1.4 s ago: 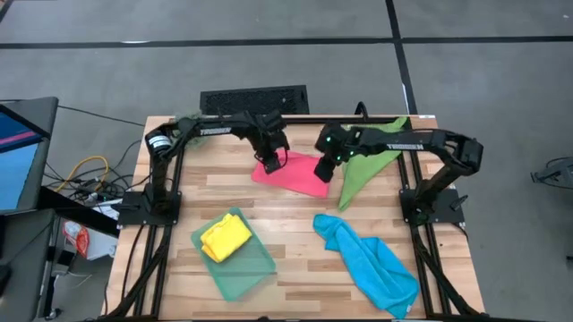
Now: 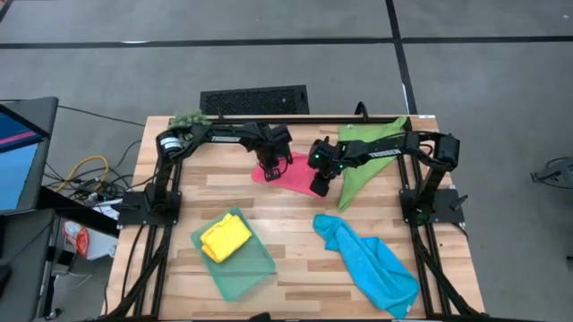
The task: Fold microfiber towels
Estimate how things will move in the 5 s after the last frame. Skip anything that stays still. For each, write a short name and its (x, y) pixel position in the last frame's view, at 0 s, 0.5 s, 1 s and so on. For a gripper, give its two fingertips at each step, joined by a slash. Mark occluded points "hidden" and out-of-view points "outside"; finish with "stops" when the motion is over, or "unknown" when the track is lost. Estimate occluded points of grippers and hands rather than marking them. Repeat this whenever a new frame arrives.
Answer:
robot's left gripper: (274, 165)/(274, 165) (271, 143)/(271, 143) (276, 163)/(276, 163) (266, 177)/(266, 177) (266, 177)/(266, 177) (257, 173)/(257, 173) (258, 174)/(257, 180) (256, 173)/(255, 182) (254, 180)/(253, 187) (252, 184)/(252, 184) (259, 175)/(259, 175)
robot's right gripper: (315, 181)/(317, 177) (316, 182)/(318, 178) (314, 184)/(316, 180) (320, 193)/(322, 189) (315, 191)/(316, 187) (319, 202)/(320, 191) (320, 201)/(321, 189) (319, 202)/(319, 190) (320, 204)/(321, 193) (320, 201)/(320, 199) (321, 191)/(322, 190)

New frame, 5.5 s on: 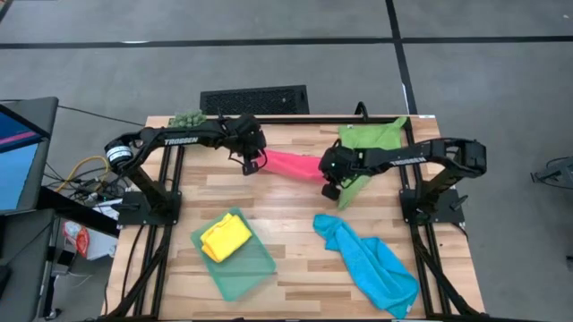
robot's left gripper: (260, 156)/(260, 156) (260, 151)/(260, 151) (259, 154)/(259, 154) (261, 151)/(261, 152) (268, 139)/(270, 147) (283, 153)/(284, 154) (271, 154)/(271, 154) (264, 152)/(264, 152) (261, 158)/(261, 158) (262, 154)/(262, 154) (266, 155)/(266, 155)
robot's right gripper: (324, 176)/(324, 176) (326, 161)/(327, 160) (326, 162)/(327, 161) (328, 157)/(331, 154) (326, 149)/(331, 144) (318, 153)/(321, 151) (322, 159)/(322, 158) (322, 159)/(323, 158) (322, 159)/(322, 159) (322, 149)/(323, 148) (292, 152)/(292, 151)

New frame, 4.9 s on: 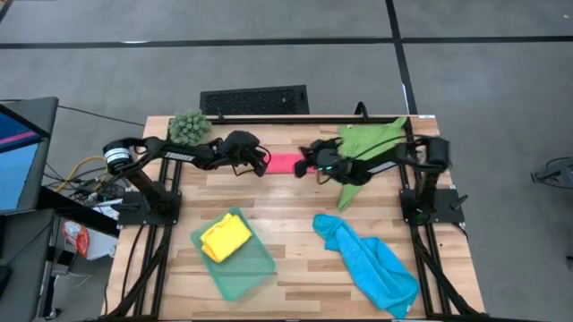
robot's right gripper: (300, 148)/(300, 147) (288, 159)/(288, 158) (287, 150)/(288, 150) (288, 165)/(288, 165) (290, 151)/(290, 151) (289, 159)/(289, 158) (306, 137)/(309, 136) (326, 150)/(338, 146) (323, 162)/(335, 157) (326, 165)/(329, 163) (325, 154)/(326, 153)

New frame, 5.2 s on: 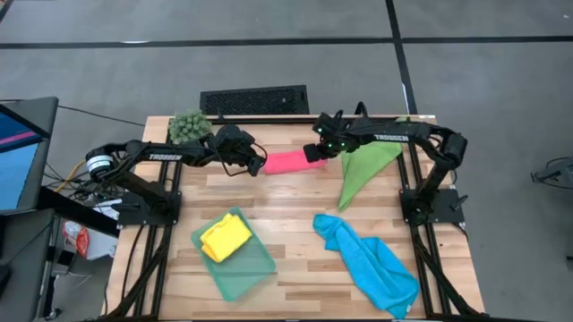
pink microfiber towel: (294, 160) (278, 159) (273, 160) (272, 160) (272, 161) (272, 161) stops
robot's left gripper: (266, 159)/(266, 159) (259, 164)/(259, 164) (249, 161)/(249, 161) (254, 168)/(254, 168) (257, 169)/(257, 169) (260, 169)/(260, 169) (260, 169)/(260, 169) (260, 170)/(260, 170) (253, 165)/(253, 165) stops
robot's right gripper: (318, 156)/(319, 156) (292, 153)/(292, 153) (283, 153)/(284, 152) (280, 154)/(281, 154) (273, 161)/(274, 161) (270, 161)/(272, 160) (266, 161)/(273, 158) (265, 155)/(272, 150) (271, 162)/(276, 154) (267, 180)/(266, 168) (270, 188)/(270, 176)

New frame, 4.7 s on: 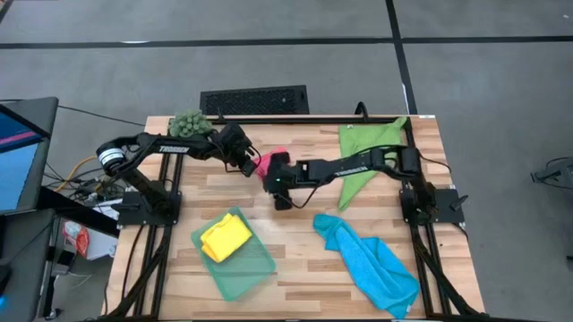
robot's right gripper: (270, 189)/(269, 177) (271, 190)/(271, 178) (273, 180)/(273, 177) (270, 165)/(270, 165) (265, 177)/(265, 175) (266, 187)/(266, 173) (263, 189)/(262, 176) (263, 186)/(262, 175) (264, 186)/(264, 180) (266, 170)/(266, 169) (270, 152)/(270, 152)

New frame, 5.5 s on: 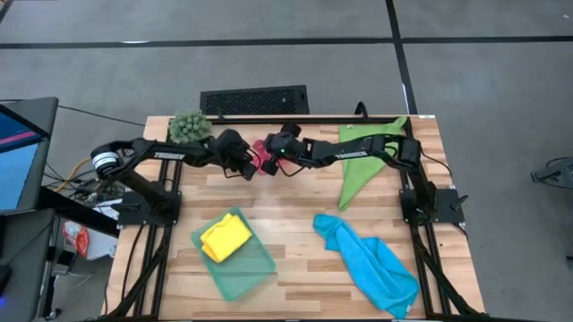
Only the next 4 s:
robot's left gripper: (255, 167)/(255, 167) (261, 170)/(261, 170) (262, 171)/(262, 171) (262, 169)/(262, 169) (263, 170)/(263, 170) (262, 168)/(262, 168) (268, 162)/(268, 162) (269, 171)/(269, 171) (269, 171)/(269, 171)
robot's right gripper: (266, 143)/(266, 143) (267, 150)/(267, 150) (264, 168)/(264, 165) (266, 177)/(268, 166) (268, 168)/(269, 164) (277, 144)/(277, 144) (290, 127)/(290, 127) (279, 148)/(279, 148) (280, 137)/(280, 137)

